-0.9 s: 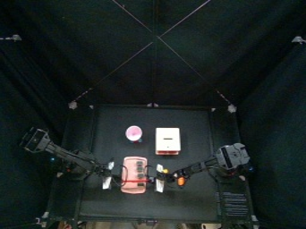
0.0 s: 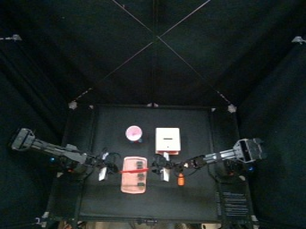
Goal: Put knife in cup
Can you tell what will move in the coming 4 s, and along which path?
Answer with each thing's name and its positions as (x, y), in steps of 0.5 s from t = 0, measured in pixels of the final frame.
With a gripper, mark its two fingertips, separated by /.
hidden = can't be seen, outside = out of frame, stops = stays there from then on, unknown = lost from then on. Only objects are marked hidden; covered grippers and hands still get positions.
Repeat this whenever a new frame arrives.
red plastic knife: (134, 171) (131, 157) (128, 146) (126, 141) (124, 136) (126, 135) (128, 134) (131, 138) (132, 138)
robot's left gripper: (120, 171)/(120, 173) (119, 163)/(119, 164) (114, 147)/(114, 149) (116, 144)/(117, 146) (118, 137)/(119, 138) (120, 136)/(121, 138) (123, 132)/(125, 135) (123, 131)/(127, 136) (122, 129)/(126, 134)
robot's right gripper: (150, 173)/(150, 165) (161, 158)/(163, 151) (164, 151)/(168, 145) stops

